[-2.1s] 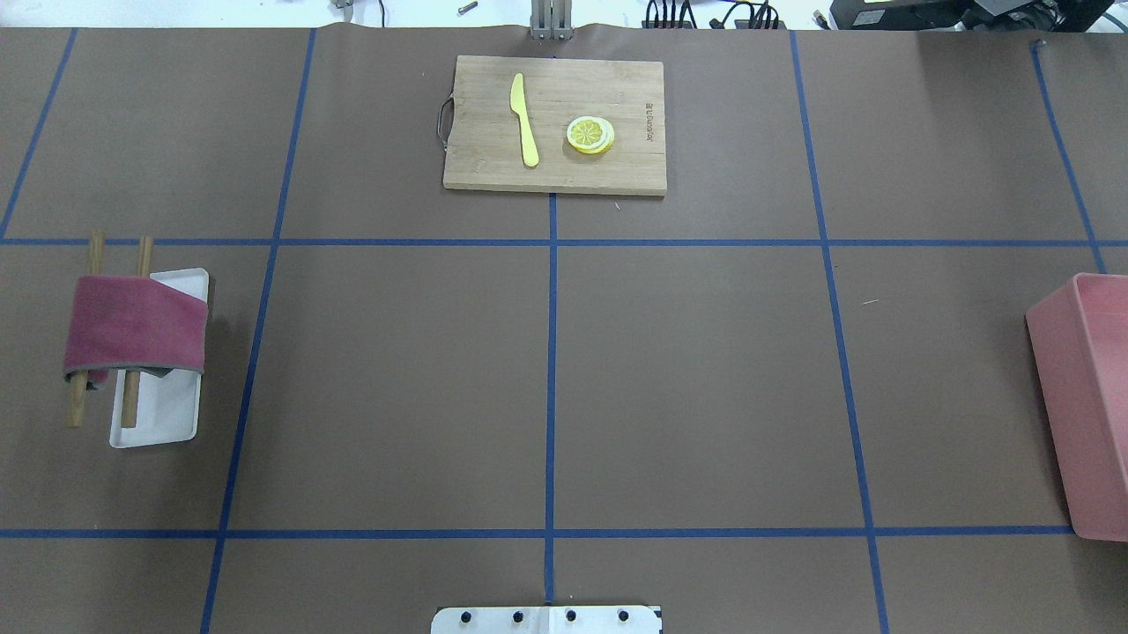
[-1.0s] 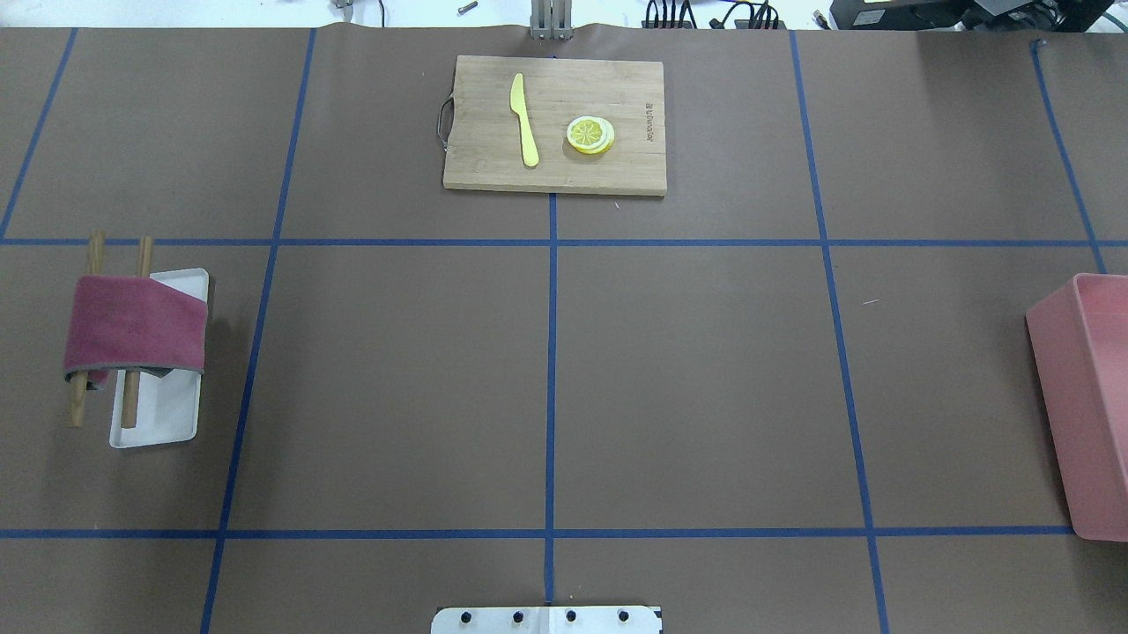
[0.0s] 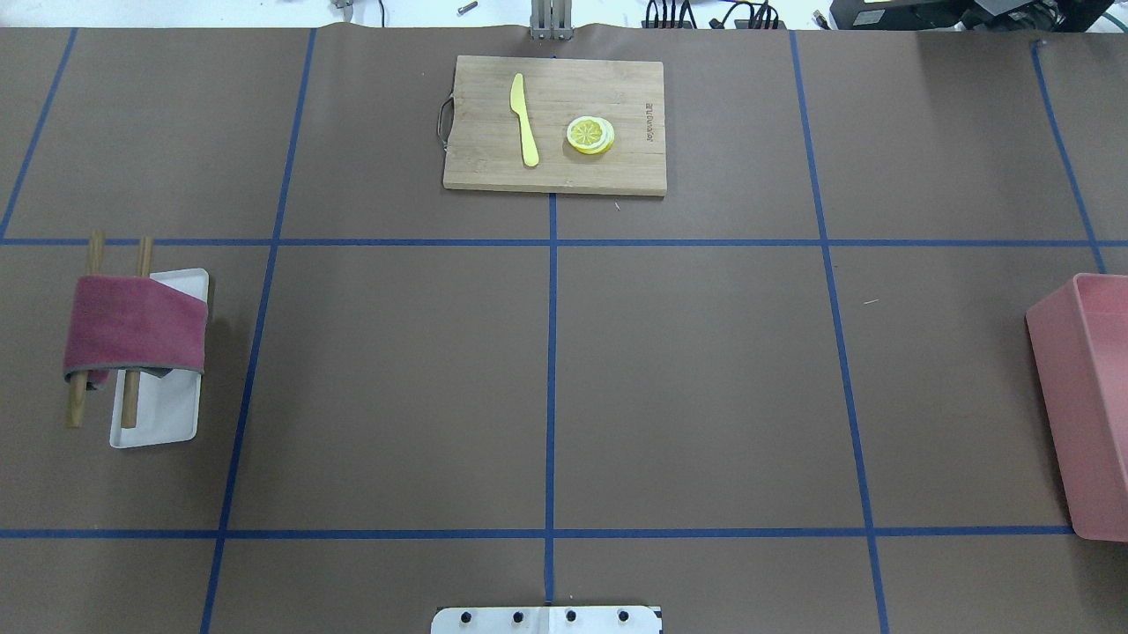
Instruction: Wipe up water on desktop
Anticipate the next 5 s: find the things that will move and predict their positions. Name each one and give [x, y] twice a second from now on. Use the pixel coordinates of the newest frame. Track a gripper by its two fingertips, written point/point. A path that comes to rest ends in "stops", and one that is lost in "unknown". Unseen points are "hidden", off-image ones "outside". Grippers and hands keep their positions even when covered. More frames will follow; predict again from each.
pink cloth: [136, 328] [136, 328] [136, 328] [136, 328] [136, 328] [138, 323] [147, 308] [156, 292] [273, 248] [423, 219] [542, 198]
robot's left gripper: outside outside/[17, 254] [36, 285]/[88, 276] [58, 296]/[98, 290] [65, 304]/[105, 298] [69, 306]/[104, 301] [89, 302]/[91, 302] [108, 281]/[110, 281] [247, 183]/[249, 182] [449, 155]/[451, 154] [545, 157]/[547, 156]
robot's right gripper: outside outside outside outside outside outside outside outside [1065, 261]/[1119, 244] [846, 239]/[903, 225] [676, 270]/[739, 245]

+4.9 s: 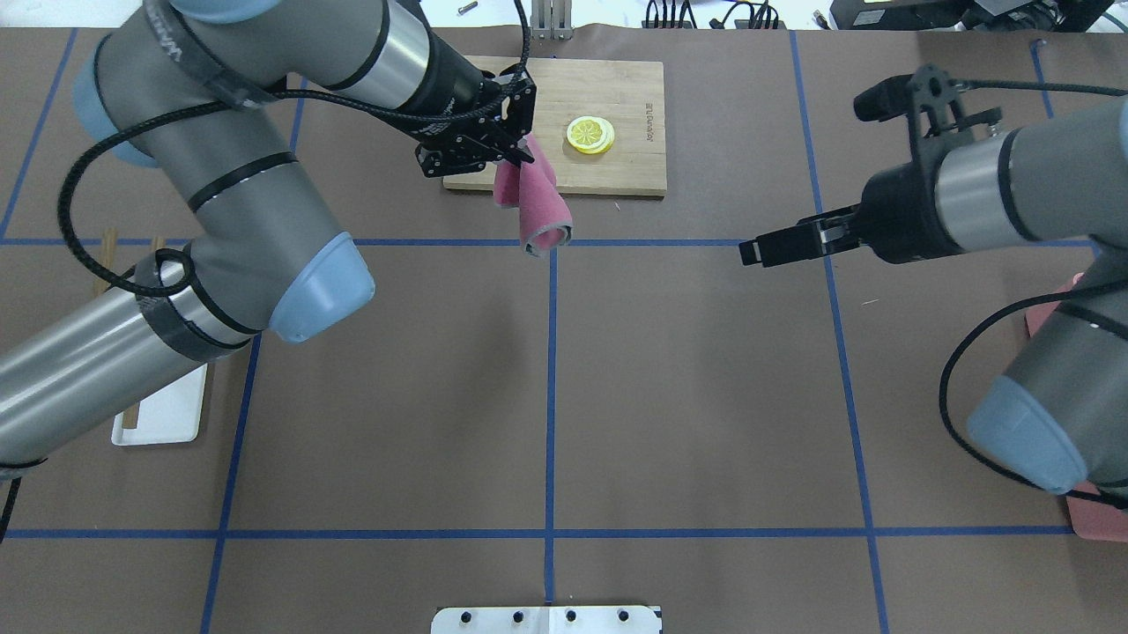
pink cloth: [534, 197] [566, 206] [605, 233] [610, 247] [616, 261] [627, 292] [643, 336] [653, 417] [715, 447] [772, 431] [682, 437]
robot's left gripper: [535, 158]/[537, 156] [575, 171]/[577, 169] [596, 193]/[598, 190] [611, 219]/[613, 217] [618, 230]/[621, 228] [573, 227]/[602, 201] [421, 192]/[484, 129] [388, 173]/[451, 111] [385, 169]/[447, 107] [367, 157]/[429, 94] [235, 137]/[299, 93]
robot's right gripper: [711, 261]/[773, 239] [608, 293]/[676, 263] [595, 293]/[664, 263] [597, 285]/[664, 257] [614, 274]/[638, 265] [646, 278]/[650, 276] [648, 364]/[652, 364] [641, 435]/[645, 436] [788, 429]/[792, 429] [804, 416]/[807, 416] [657, 419]/[661, 419]

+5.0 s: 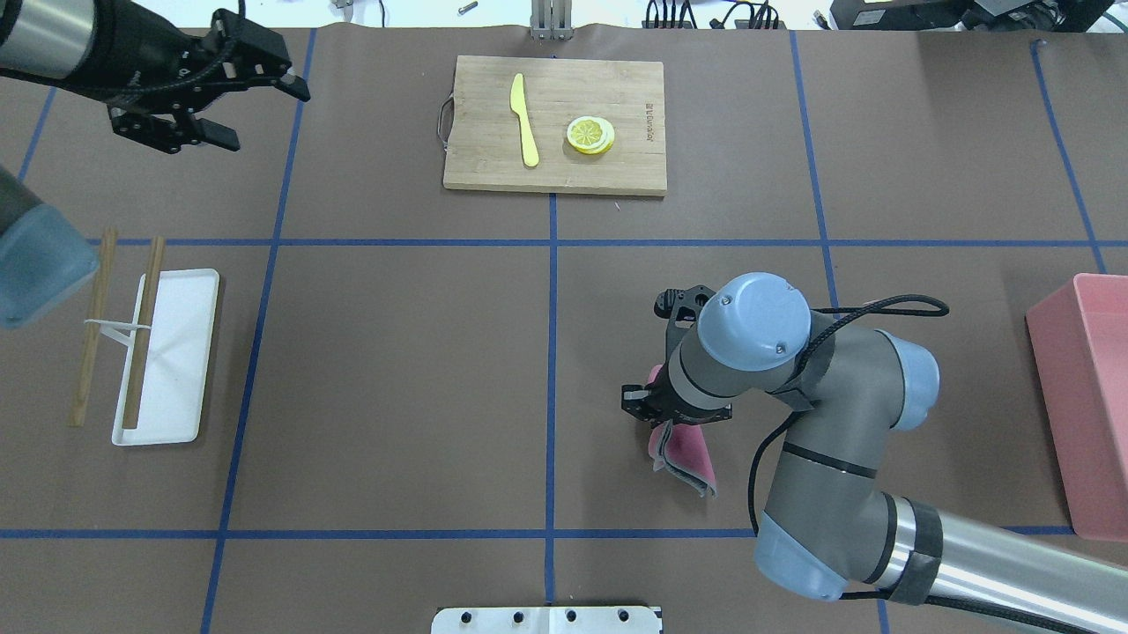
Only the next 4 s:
pink cloth: [680, 437] [778, 423] [864, 404] hidden hidden [1121, 405] stops
robot's left gripper: [231, 136]/[296, 93] [68, 130]/[137, 111] [13, 143]/[83, 131] [4, 154]/[74, 147] [8, 157]/[77, 150] outside/[69, 159] outside outside outside
robot's right gripper: [656, 419]/[660, 419] [746, 409]/[749, 409] [902, 382]/[907, 382] [1107, 348]/[1112, 347] outside outside outside outside outside

